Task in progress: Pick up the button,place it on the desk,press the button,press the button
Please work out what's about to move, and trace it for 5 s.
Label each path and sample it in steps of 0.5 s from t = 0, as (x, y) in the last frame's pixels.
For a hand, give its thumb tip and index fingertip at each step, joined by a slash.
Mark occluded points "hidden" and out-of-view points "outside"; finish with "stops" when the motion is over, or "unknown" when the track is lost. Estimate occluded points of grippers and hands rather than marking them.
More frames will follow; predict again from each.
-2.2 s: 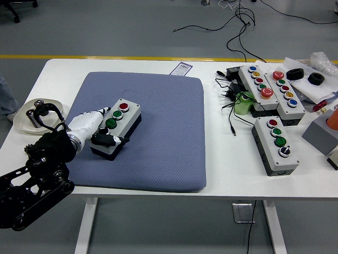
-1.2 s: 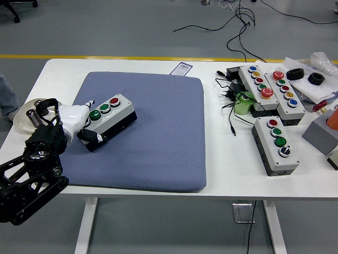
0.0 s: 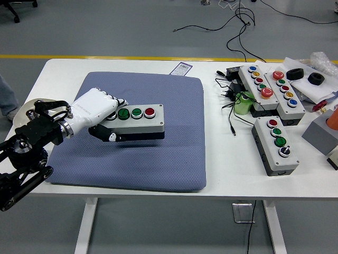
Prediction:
grey four-button control box: (131, 122) (124, 123) (116, 130) stops
white and black robot hand: (124, 139)/(127, 105) (115, 139)/(118, 105) (107, 143)/(115, 110) (108, 132)/(118, 89) (116, 80)/(107, 32) (112, 42)/(95, 4) (111, 38)/(94, 4) (108, 43)/(90, 10) (116, 75)/(101, 43) (128, 114)/(115, 88) (135, 126)/(121, 106)

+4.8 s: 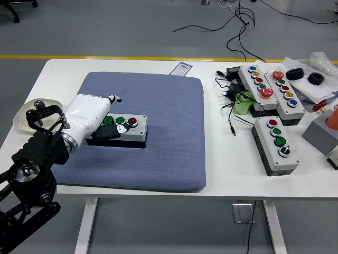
white and black robot hand: (134, 122)/(120, 101) (137, 131)/(123, 115) (132, 133)/(118, 120) (136, 131)/(122, 116) (144, 133)/(130, 117) (143, 140)/(127, 121) (141, 120)/(127, 102) (123, 75)/(111, 53) (105, 54)/(97, 34) (98, 54)/(93, 38) (99, 53)/(93, 37)

